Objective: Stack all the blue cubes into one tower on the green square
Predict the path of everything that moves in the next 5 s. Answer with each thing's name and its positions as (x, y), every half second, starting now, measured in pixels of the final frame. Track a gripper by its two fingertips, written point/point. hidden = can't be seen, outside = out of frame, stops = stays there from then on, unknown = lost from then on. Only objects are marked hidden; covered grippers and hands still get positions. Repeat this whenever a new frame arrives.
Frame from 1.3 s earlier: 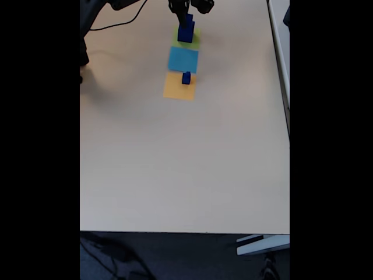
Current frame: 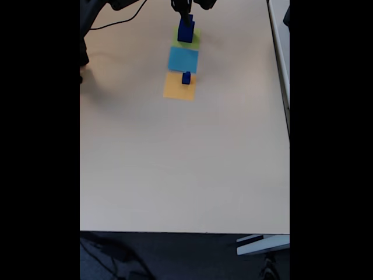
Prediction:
gripper: (191, 14)/(190, 26) (191, 14)/(190, 26) (190, 14)/(190, 25) (190, 14)/(190, 25) (191, 12)/(190, 24) (191, 12)/(191, 23) (191, 10)/(191, 21) (194, 11)/(194, 22) (193, 11)/(193, 15) (191, 10)/(191, 10) (186, 9)/(186, 9)

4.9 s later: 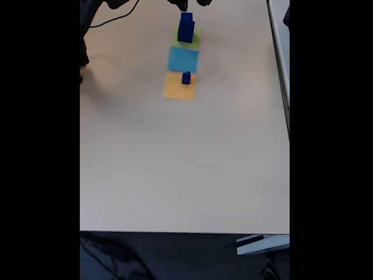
gripper: (187, 10)/(187, 10) (184, 8)/(184, 8) (179, 12)/(179, 12) (179, 12)/(179, 12) (178, 12)/(178, 12) (178, 14)/(178, 14) (179, 15)/(179, 15) (179, 15)/(179, 15) stops

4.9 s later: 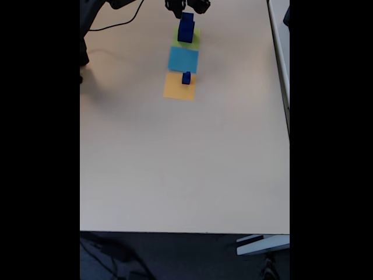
gripper: (181, 18)/(181, 18) (181, 17)/(181, 18) (179, 17)/(179, 17) outside (198, 8)/(198, 8) (212, 34)/(212, 34) (200, 52)/(200, 52) (195, 59)/(195, 59) (193, 65)/(193, 66) (192, 66)/(193, 73) (190, 70)/(191, 77)

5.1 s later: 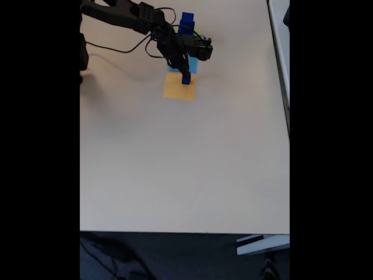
tiny blue cube: (188, 74) (188, 74) (188, 73) (187, 64) (186, 57) (185, 60) (185, 60) hidden hidden hidden hidden
gripper: (190, 70)/(191, 76) (190, 70)/(190, 74) (190, 69)/(190, 71) (189, 60)/(189, 61) (189, 56)/(189, 57) (186, 58)/(186, 60) (187, 52)/(188, 62) (198, 43)/(200, 53) (192, 66)/(194, 77) (187, 71)/(188, 82) (188, 74)/(189, 84)

